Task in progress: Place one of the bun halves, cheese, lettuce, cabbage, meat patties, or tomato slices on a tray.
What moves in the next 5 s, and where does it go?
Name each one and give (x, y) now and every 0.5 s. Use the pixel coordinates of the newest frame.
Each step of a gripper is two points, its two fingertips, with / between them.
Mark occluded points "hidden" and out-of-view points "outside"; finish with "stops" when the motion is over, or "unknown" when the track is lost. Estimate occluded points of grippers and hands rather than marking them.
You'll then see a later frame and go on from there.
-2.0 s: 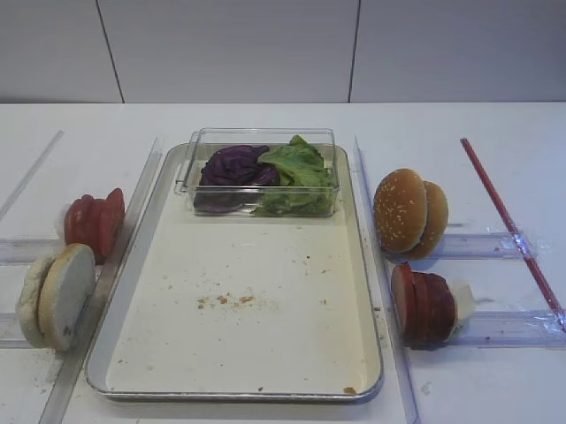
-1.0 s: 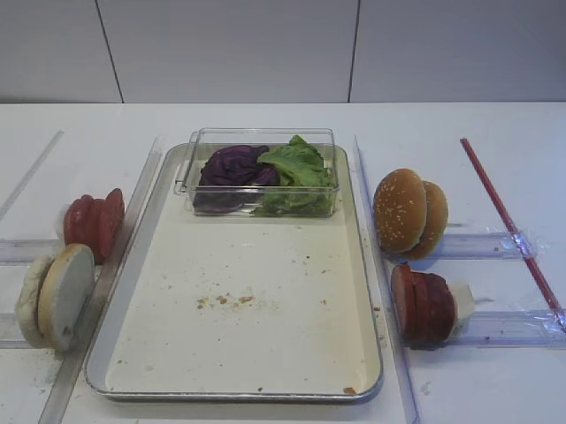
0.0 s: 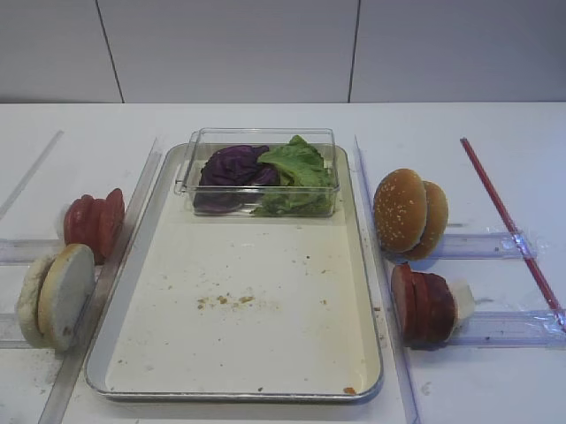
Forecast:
robot's left gripper: outside outside outside outside/(13, 231) (33, 242)/(74, 240) (49, 234)/(89, 231) (51, 255)/(91, 253) (55, 258)/(95, 256) (51, 266)/(89, 266) (49, 265)/(82, 265) (48, 287)/(78, 286)

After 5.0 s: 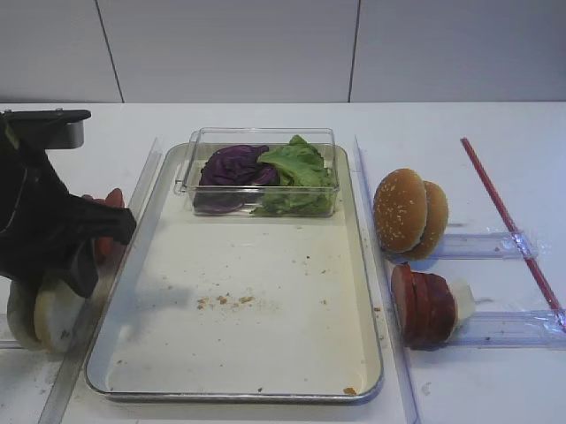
plain white bun half: (63, 299) (62, 297) (61, 296) (60, 295) (93, 267) (135, 233) (177, 218) (212, 238) (233, 268) (237, 284) (240, 276)
robot's left gripper: (48, 287)/(78, 286) (49, 279)/(77, 278) (53, 277)/(64, 277) (52, 277)/(62, 277) (51, 244)/(60, 244) (120, 215)/(128, 214) (164, 204)/(171, 202) (205, 212)/(211, 209) (224, 254)/(228, 251) (227, 271)/(231, 269) (231, 263)/(238, 258)

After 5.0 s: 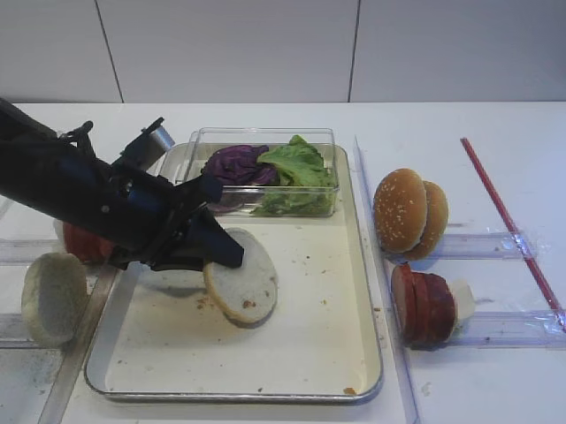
plain white bun half: (241, 276) (234, 285) (230, 290) (231, 293) (233, 293) (233, 290) stops
robot's left gripper: (231, 262)/(239, 257) (221, 269)/(247, 254) (213, 277)/(245, 261) (209, 282)/(243, 268) (210, 281)/(243, 268) (200, 260)/(234, 251) (193, 242)/(228, 234) (133, 220)/(174, 220) (42, 206)/(91, 216) outside/(11, 171) outside

